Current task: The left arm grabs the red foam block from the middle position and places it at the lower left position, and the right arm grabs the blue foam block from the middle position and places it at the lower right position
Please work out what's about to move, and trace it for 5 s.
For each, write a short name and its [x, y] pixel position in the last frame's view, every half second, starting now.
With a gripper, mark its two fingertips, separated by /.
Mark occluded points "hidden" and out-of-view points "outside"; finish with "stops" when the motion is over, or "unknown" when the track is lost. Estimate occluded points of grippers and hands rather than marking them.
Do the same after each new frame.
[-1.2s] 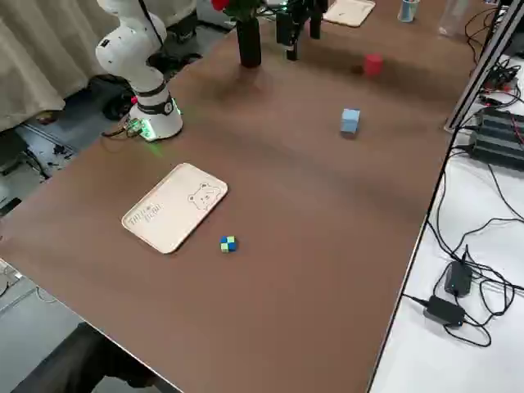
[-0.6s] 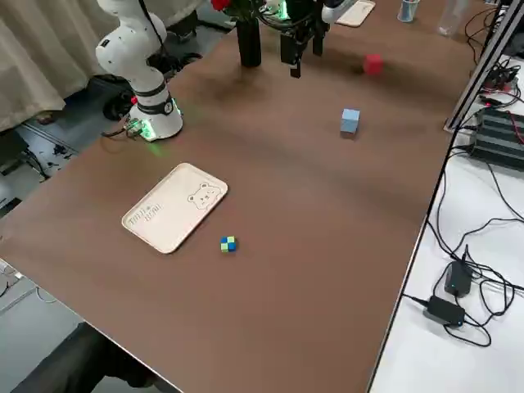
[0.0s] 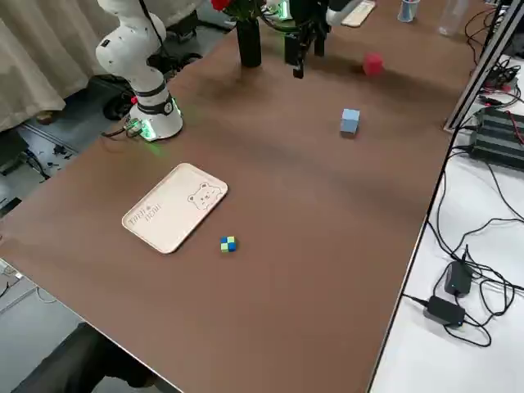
blue foam block: [350, 121] [350, 121] [350, 121] [350, 121] [350, 121] [350, 121] [350, 121] [351, 124] [352, 127] [348, 134] [320, 155]
red foam block: [373, 64] hidden hidden hidden hidden hidden [385, 17] hidden hidden hidden hidden
robot's left gripper: outside [386, 33]/[382, 20] [381, 53]/[374, 41] [381, 60]/[373, 49] [377, 67]/[370, 55] [375, 67]/[370, 59] [385, 30]/[383, 21] [381, 7]/outside outside [368, 0]/outside [365, 4]/outside
robot's right gripper: [299, 77]/[318, 57] [339, 91]/[346, 73] [349, 107]/[353, 90] [354, 115]/[360, 100] [351, 119]/[357, 104] [350, 122]/[355, 108] [349, 125]/[353, 114] [350, 127]/[354, 118] [358, 129]/[364, 121] [350, 130]/[358, 120] [329, 144]/[340, 134]

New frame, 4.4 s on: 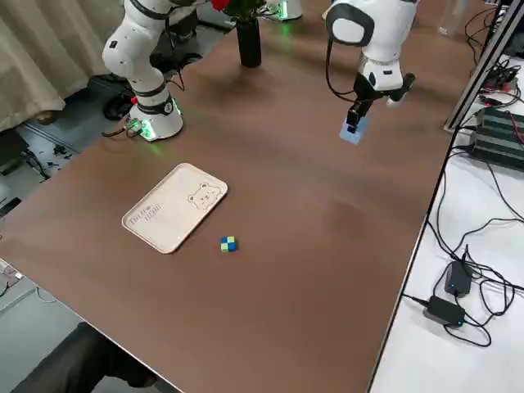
blue foam block: [354, 129] [326, 151] [298, 173] [262, 200] [224, 222] [202, 226] [181, 229] [168, 223] [164, 222] stops
robot's left gripper: [370, 1]/outside [365, 3]/outside [368, 3]/outside outside outside outside outside stops
robot's right gripper: [351, 130]/[359, 121] [335, 139]/[346, 129] [297, 167]/[312, 157] [263, 202]/[278, 191] [210, 226]/[225, 212] [187, 236]/[201, 222] [175, 231]/[188, 217] [160, 227]/[171, 212] [155, 226]/[167, 207] [156, 228]/[170, 203] [187, 230]/[197, 202]

